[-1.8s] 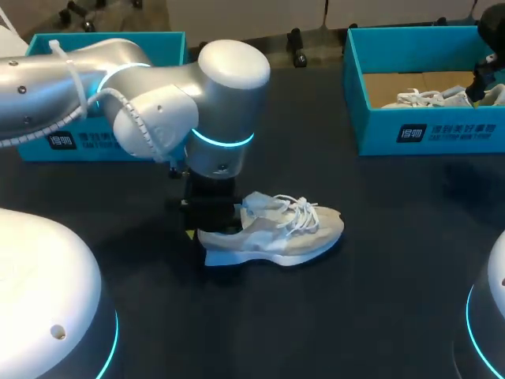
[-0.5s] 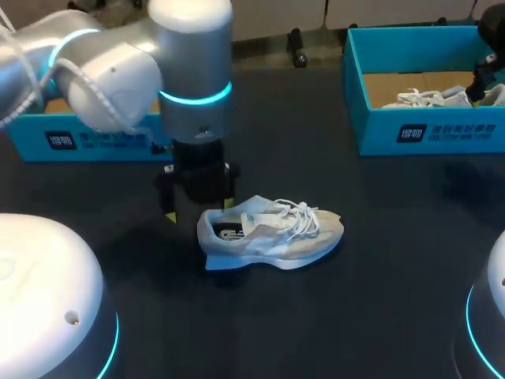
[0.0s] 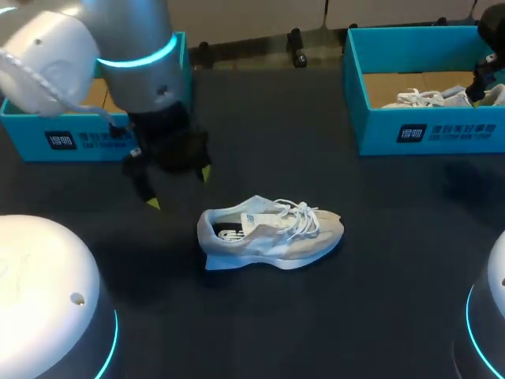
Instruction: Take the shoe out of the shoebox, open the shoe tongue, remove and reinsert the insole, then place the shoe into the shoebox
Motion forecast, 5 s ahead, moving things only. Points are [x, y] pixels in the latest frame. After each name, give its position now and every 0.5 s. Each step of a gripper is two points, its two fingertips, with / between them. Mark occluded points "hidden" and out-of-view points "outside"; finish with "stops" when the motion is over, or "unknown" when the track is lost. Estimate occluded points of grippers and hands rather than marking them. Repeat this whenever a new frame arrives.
robot's left gripper: [200, 180]/[159, 205] [170, 173]/[133, 204] [139, 182]/[108, 219] [137, 184]/[110, 224] [134, 188]/[110, 228] [128, 190]/[112, 228] [138, 200]/[131, 235] [156, 206]/[155, 238] [162, 208]/[162, 241] [165, 210]/[165, 243] [183, 212]/[186, 245]

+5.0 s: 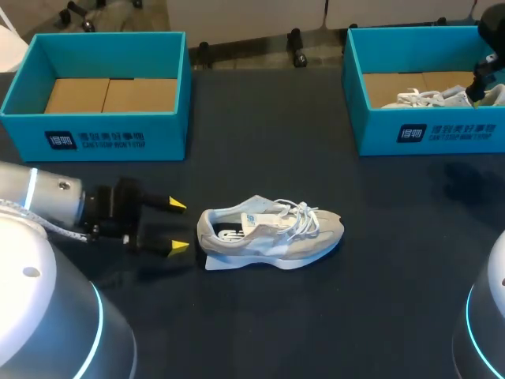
robot's left gripper: [183, 212]/[186, 245] [198, 217]/[200, 251] [207, 224]/[209, 257] [215, 226]/[219, 259] [220, 224]/[224, 257] [226, 225]/[229, 258] [228, 227]/[229, 258] [227, 226]/[228, 256] [226, 223]/[226, 253] stops

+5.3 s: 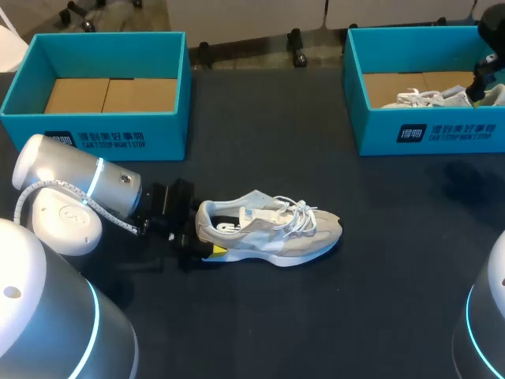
robot's right gripper: [474, 106]/outside [452, 106]/[493, 92] [406, 114]/[449, 102] [362, 134]/[409, 124] [322, 150]/[370, 142] [296, 187]/[346, 185] [288, 196]/[337, 194] [279, 187]/[327, 186] [258, 190]/[303, 189] [241, 209]/[284, 206] [231, 218]/[272, 211]

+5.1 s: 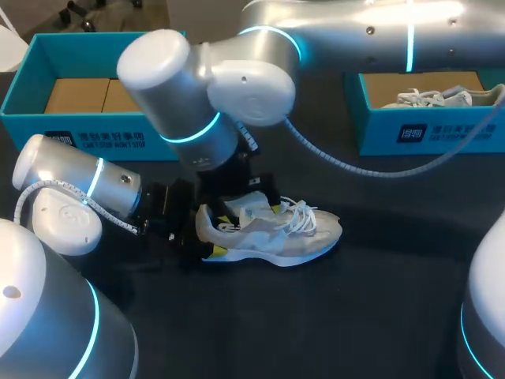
robot's right gripper: [233, 220]/[274, 212] [241, 223]/[280, 214] [256, 221]/[294, 212] [270, 208]/[300, 201] [285, 211]/[287, 210] [310, 208]/[311, 208] [324, 212]/[326, 212] [327, 218]/[340, 217] [303, 212]/[342, 208] [286, 200]/[326, 194] [270, 181]/[311, 173]

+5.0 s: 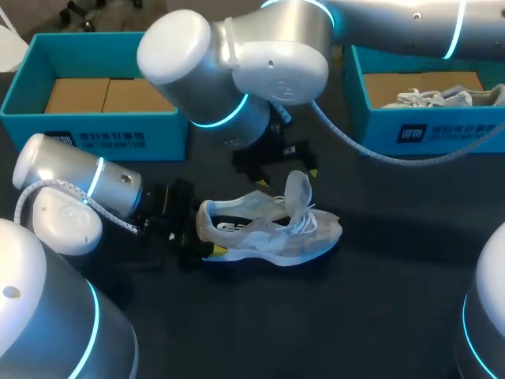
robot's right gripper: [272, 183]/[312, 174] [248, 174]/[276, 165] [248, 174]/[249, 174] [243, 177]/[243, 177] [248, 178]/[248, 178] [251, 183]/[251, 183] [247, 197]/[247, 197] [251, 209]/[251, 209] [253, 213]/[253, 213] [257, 222]/[257, 222] [257, 228]/[259, 220]

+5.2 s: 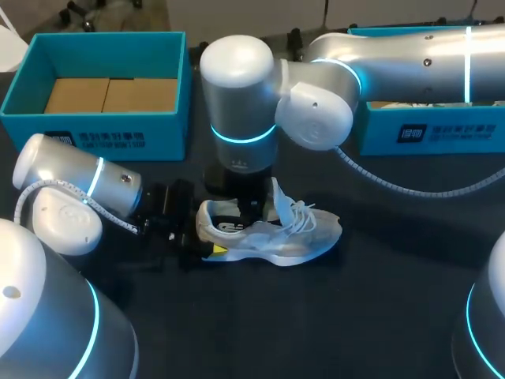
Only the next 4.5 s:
robot's right gripper: [255, 230]/[258, 218] [253, 239]/[257, 225] [255, 242]/[258, 235] [262, 238]/[262, 238] [268, 224]/[268, 224] [261, 214]/[261, 214] [256, 235]/[259, 224] [250, 246]/[259, 215] [249, 249]/[254, 232] [252, 246]/[253, 242]

